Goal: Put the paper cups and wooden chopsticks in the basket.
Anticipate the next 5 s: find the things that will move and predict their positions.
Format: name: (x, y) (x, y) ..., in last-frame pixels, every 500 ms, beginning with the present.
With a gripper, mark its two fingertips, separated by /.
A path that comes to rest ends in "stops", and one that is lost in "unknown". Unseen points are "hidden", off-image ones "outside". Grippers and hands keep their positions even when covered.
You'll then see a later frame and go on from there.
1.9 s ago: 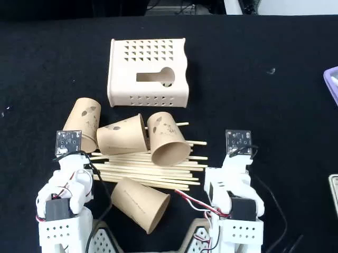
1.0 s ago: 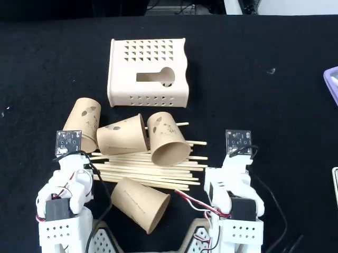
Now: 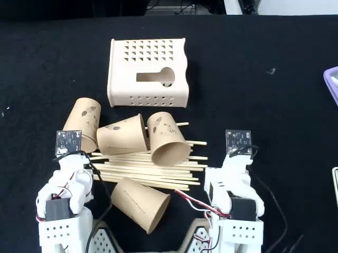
beige plastic basket: (148, 73) (148, 73) (148, 73) (148, 73) (148, 73) (148, 73) (148, 73) (148, 72) (147, 73) (153, 74) (160, 75)
left gripper: (76, 171)/(80, 172) (76, 171)/(80, 172) (61, 160)/(75, 163) (46, 133)/(74, 137) (62, 107)/(87, 110) (78, 82)/(100, 82) (88, 68)/(108, 67) (101, 65)/(121, 65) (102, 64)/(120, 63) (108, 65)/(126, 64) (116, 66)/(134, 65)
right gripper: (224, 171)/(229, 171) (243, 124)/(270, 125) (238, 95)/(278, 94) (211, 91)/(248, 88) (202, 84)/(234, 80) (194, 76)/(221, 73) (187, 72)/(211, 70) (186, 73)/(210, 71) (188, 75)/(211, 73) (189, 77)/(212, 76) (190, 79)/(212, 79)

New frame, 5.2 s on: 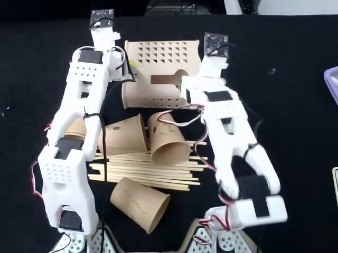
beige plastic basket: (163, 75) (162, 75) (165, 72) (186, 63) (176, 63) (164, 65) (164, 65) (164, 65) (165, 64) stops
left gripper: (119, 66)/(137, 66) (119, 66)/(137, 66) (121, 65)/(139, 65) (99, 59)/(121, 58) (86, 63)/(109, 62) (80, 67)/(104, 65) (80, 67)/(104, 65) (80, 67)/(104, 65) (83, 48)/(105, 45) (86, 23)/(106, 19) (107, 22)/(125, 19)
right gripper: (190, 80)/(212, 80) (189, 79)/(202, 78) (194, 74)/(201, 73) (194, 66)/(200, 65) (176, 70)/(182, 68) (172, 72)/(181, 70) (192, 67)/(210, 64) (191, 65)/(206, 64) (188, 63)/(201, 61) (187, 61)/(198, 57) (187, 60)/(196, 56)

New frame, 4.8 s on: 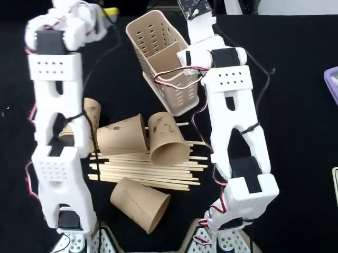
beige plastic basket: (166, 62) (167, 62) (168, 62) (167, 63) (161, 63) (153, 63) (144, 63) (144, 61) (146, 59) (148, 56) (147, 56)
left gripper: (98, 15)/(117, 11) (120, 33)/(137, 31) (125, 30)/(142, 27) (127, 31)/(143, 29) (121, 37)/(137, 35) (111, 45)/(125, 43) (100, 54)/(113, 52) (96, 47)/(109, 44) (94, 36)/(107, 33) (91, 25)/(105, 21) (101, 32)/(113, 28)
right gripper: (186, 60)/(196, 56) (187, 60)/(196, 56) (188, 60)/(196, 56) (187, 61)/(195, 58) (183, 61)/(190, 59) (177, 62)/(184, 59) (171, 62)/(177, 60) (173, 57)/(179, 56) (178, 51)/(183, 50) (182, 45)/(188, 45) (183, 44)/(189, 44)

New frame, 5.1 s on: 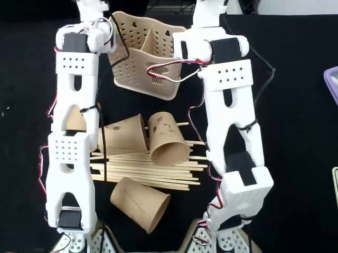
beige plastic basket: (147, 56) (140, 58) (134, 59) (137, 61) (139, 62) (141, 62) (143, 65) (144, 66) (145, 65) (147, 63) (140, 66)
left gripper: (103, 34)/(115, 30) (96, 41)/(108, 37) (90, 46)/(102, 43) (94, 46)/(106, 43) (98, 46)/(109, 43) (100, 46)/(111, 43) (101, 46)/(112, 43) (101, 46)/(112, 43) (104, 42)/(116, 38) (107, 37)/(120, 33) (101, 46)/(112, 43)
right gripper: (183, 44)/(189, 44) (181, 46)/(188, 45) (179, 47)/(188, 46) (174, 47)/(184, 45) (169, 46)/(180, 44) (176, 47)/(184, 46) (178, 50)/(184, 49) (179, 53)/(185, 52) (180, 52)/(186, 51) (180, 52)/(186, 51) (176, 50)/(182, 49)

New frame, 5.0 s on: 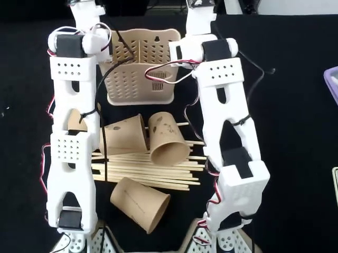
brown paper cup: (167, 139) (167, 139) (167, 139) (167, 139) (167, 139) (167, 139) (167, 139) (167, 139) (164, 143) (170, 141) (163, 70)
brown paper cup: (123, 135) (123, 135) (123, 135) (123, 135) (123, 135) (123, 135) (123, 135) (123, 135) (122, 137) (121, 140) (121, 148)
left gripper: (100, 46)/(111, 43) (99, 52)/(110, 49) (98, 49)/(112, 46) (89, 41)/(106, 37) (59, 22)/(82, 17) (16, 65)/(39, 59) (30, 96)/(53, 89) (44, 126)/(67, 119) (53, 144)/(76, 138) stops
right gripper: (175, 50)/(182, 49) (176, 52)/(183, 51) (176, 53)/(186, 51) (175, 50)/(192, 47) (186, 38)/(212, 35) (205, 59)/(232, 55) (192, 96)/(217, 89) (180, 133)/(201, 123) (174, 156)/(186, 147) (184, 144)/(190, 140) (186, 61)/(194, 59)

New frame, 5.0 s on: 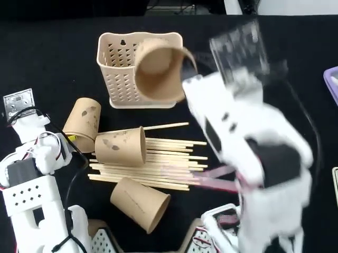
brown paper cup: (163, 70) (164, 48) (161, 50) (160, 59) stops
brown paper cup: (121, 148) (121, 148) (121, 148) (121, 148) (121, 148) (121, 148) (121, 148) (125, 138) (152, 110) (170, 65) (163, 31)
right gripper: (186, 61)/(194, 59) (183, 42)/(190, 40) (177, 41)/(184, 38) (166, 45)/(186, 40) (178, 46)/(203, 38) (159, 92)/(181, 81) (140, 139)/(158, 125) (133, 151)/(143, 143) (146, 131)/(152, 127) (151, 89)/(157, 84) (140, 52)/(147, 47)

